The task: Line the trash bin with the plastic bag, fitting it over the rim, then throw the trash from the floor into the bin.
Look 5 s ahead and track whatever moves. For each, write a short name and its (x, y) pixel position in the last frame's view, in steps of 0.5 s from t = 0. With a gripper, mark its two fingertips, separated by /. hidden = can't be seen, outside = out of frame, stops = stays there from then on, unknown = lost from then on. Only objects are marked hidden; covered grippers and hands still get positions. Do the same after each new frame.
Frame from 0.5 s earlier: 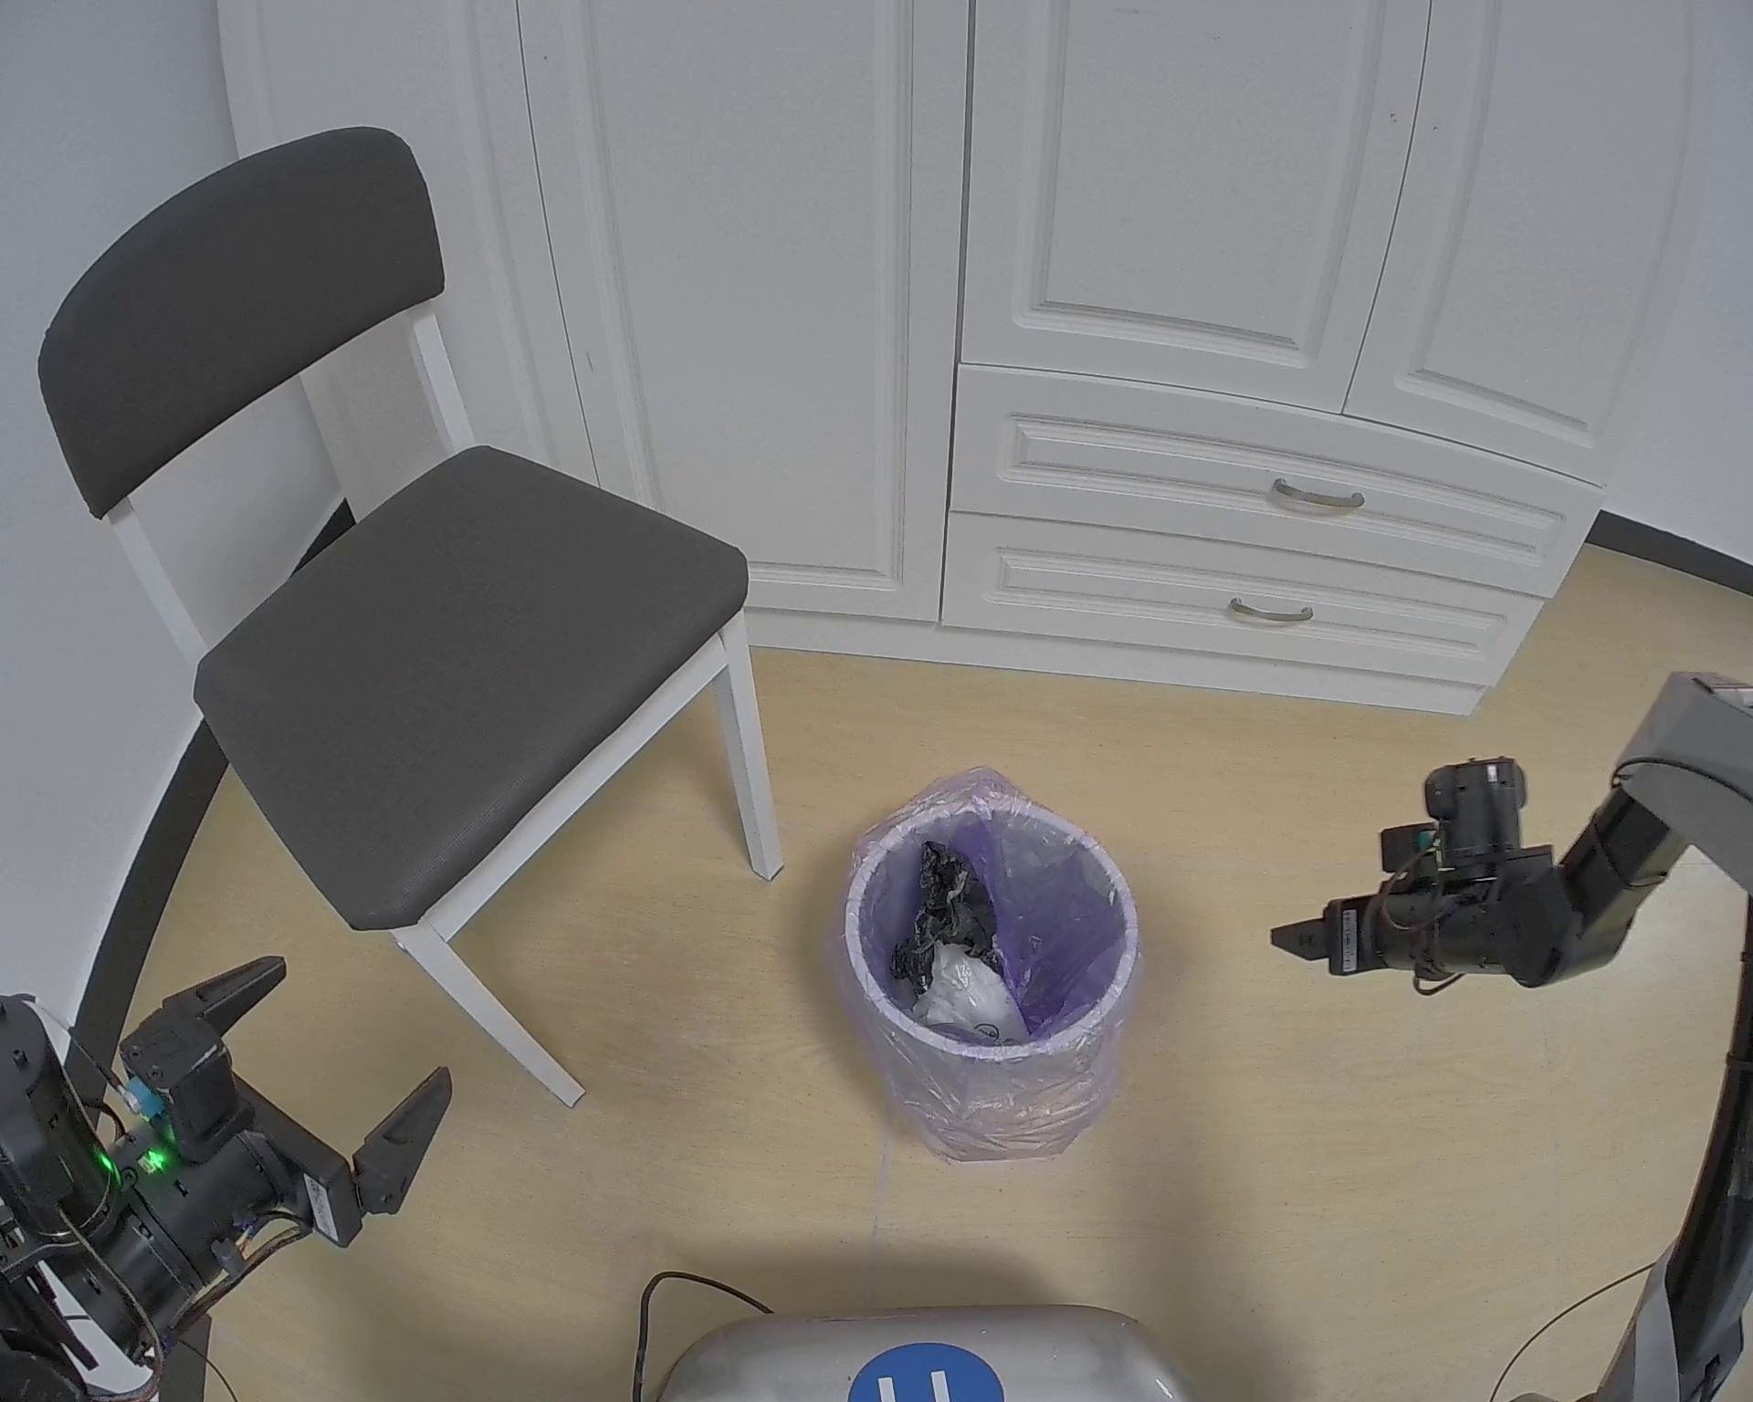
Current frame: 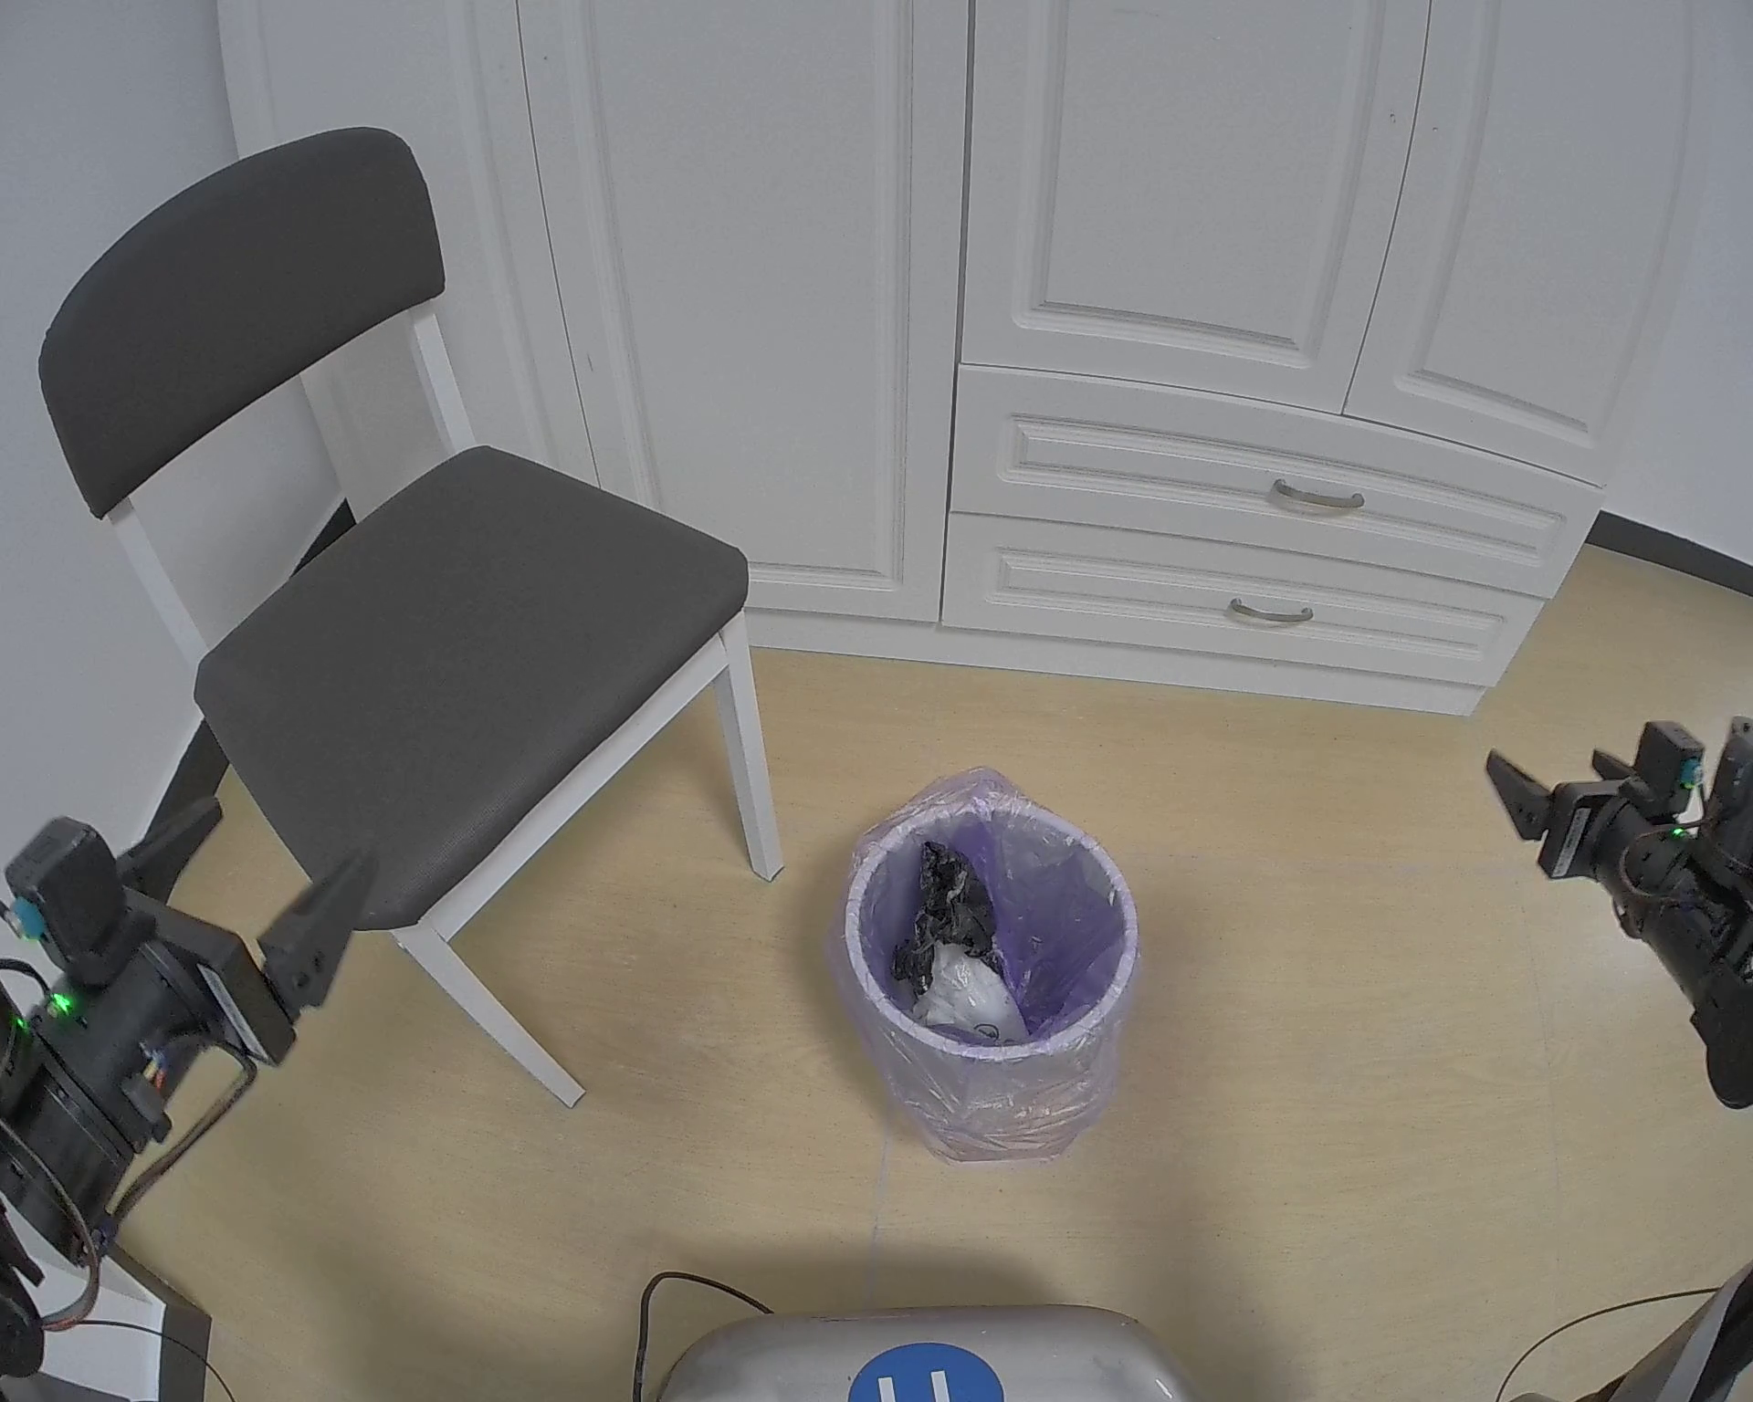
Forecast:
robot's left gripper: (213, 808)/(361, 839) (48, 740)/(154, 705) outside/(41, 808) outside outside outside outside outside/(10, 1095) outside/(62, 1126) (12, 1132)/(125, 1174) (28, 1151)/(143, 1191)
robot's right gripper: (1498, 758)/(1597, 758) (1653, 689)/(1747, 710) (1750, 830)/outside outside outside outside outside outside (1682, 1142)/outside (1649, 1176)/(1741, 1108) (1640, 1186)/(1736, 1108)

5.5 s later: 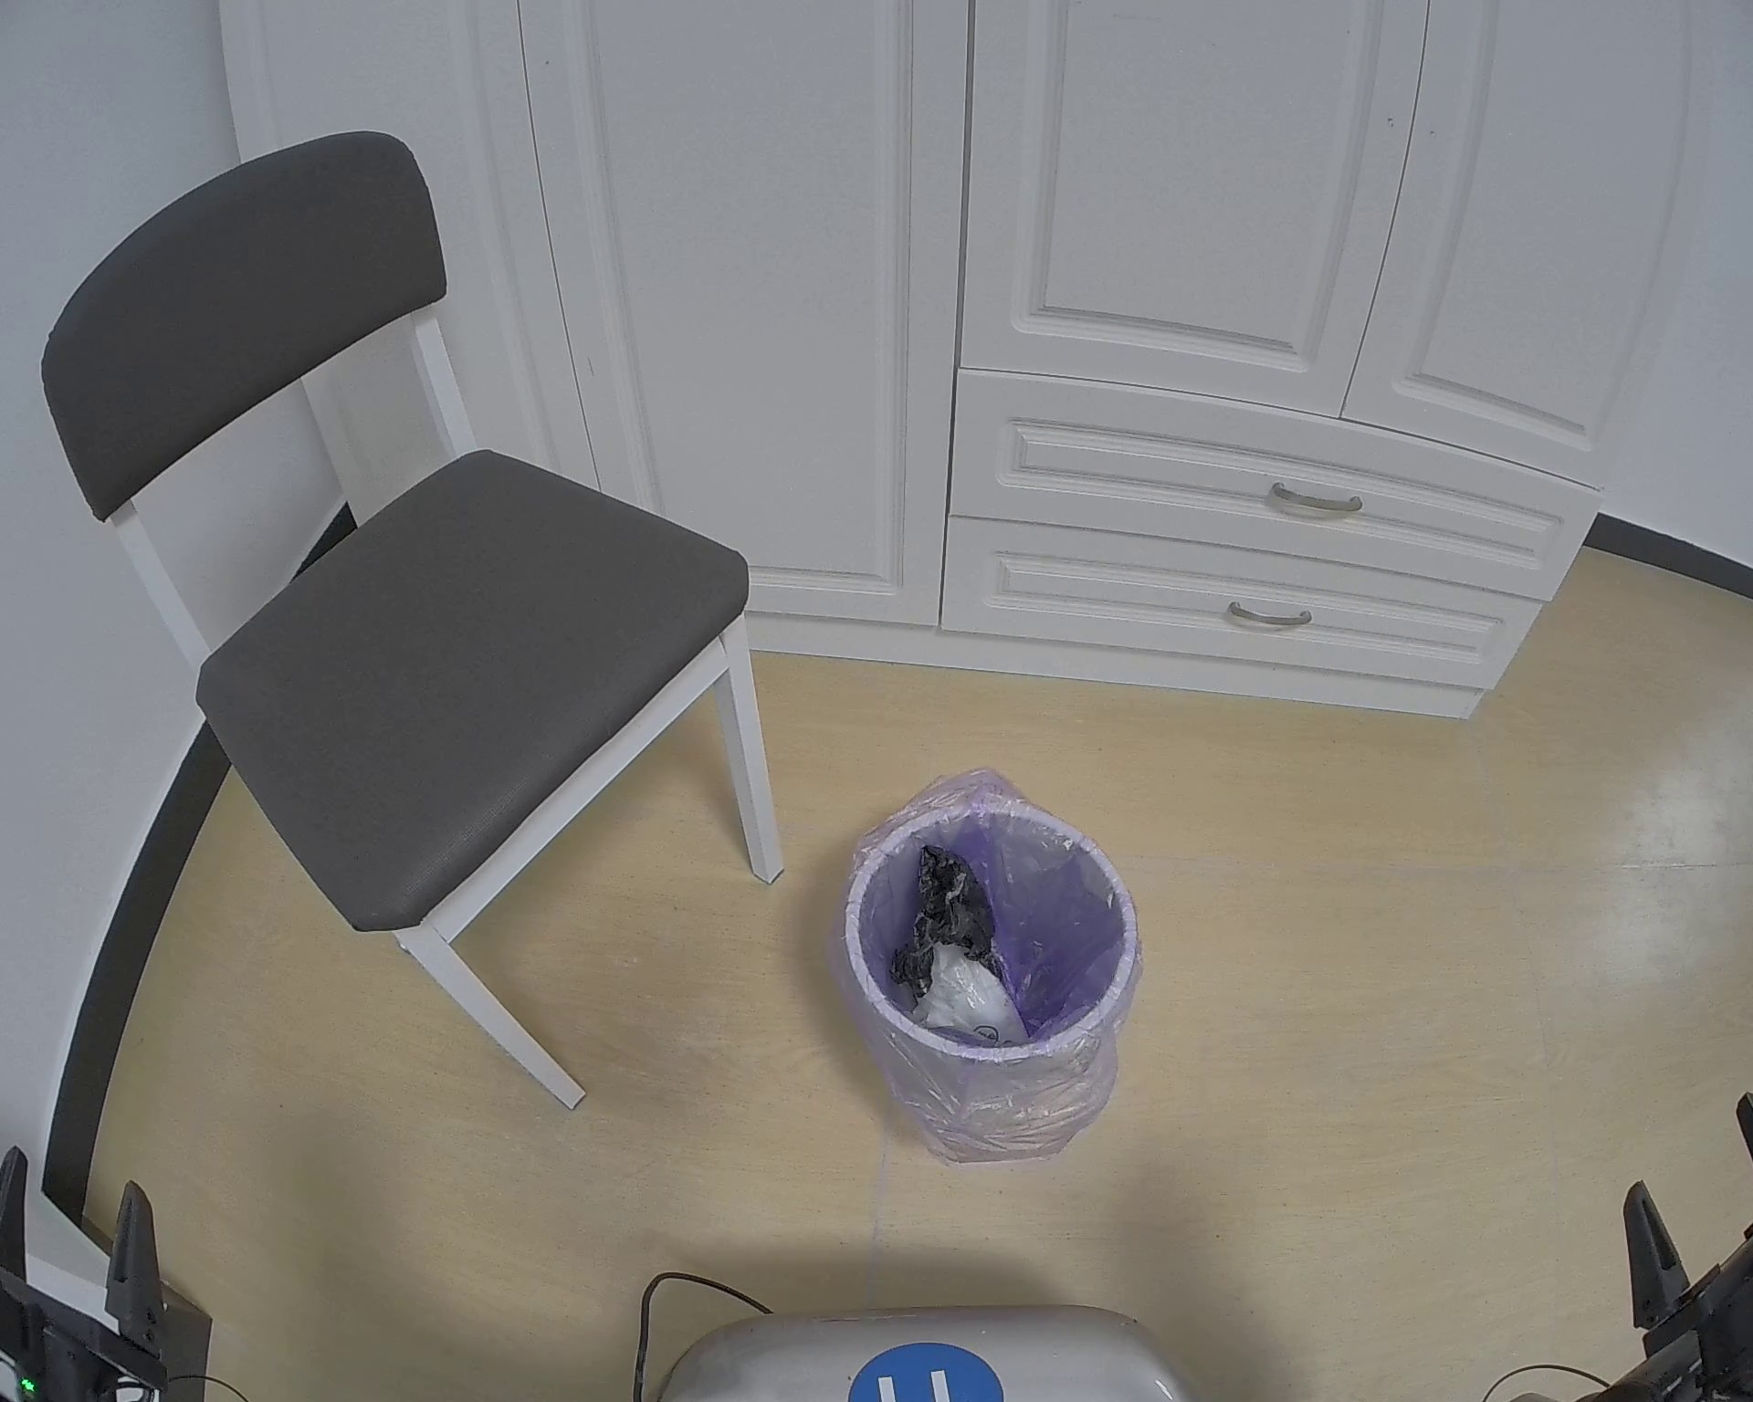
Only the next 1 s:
robot's left gripper: (22, 1155)/(134, 1186) (61, 1177)/(176, 1219) (77, 1177)/(201, 1238)
robot's right gripper: (1638, 1188)/(1741, 1104) (1646, 1179)/(1740, 1112) (1623, 1203)/(1719, 1134)

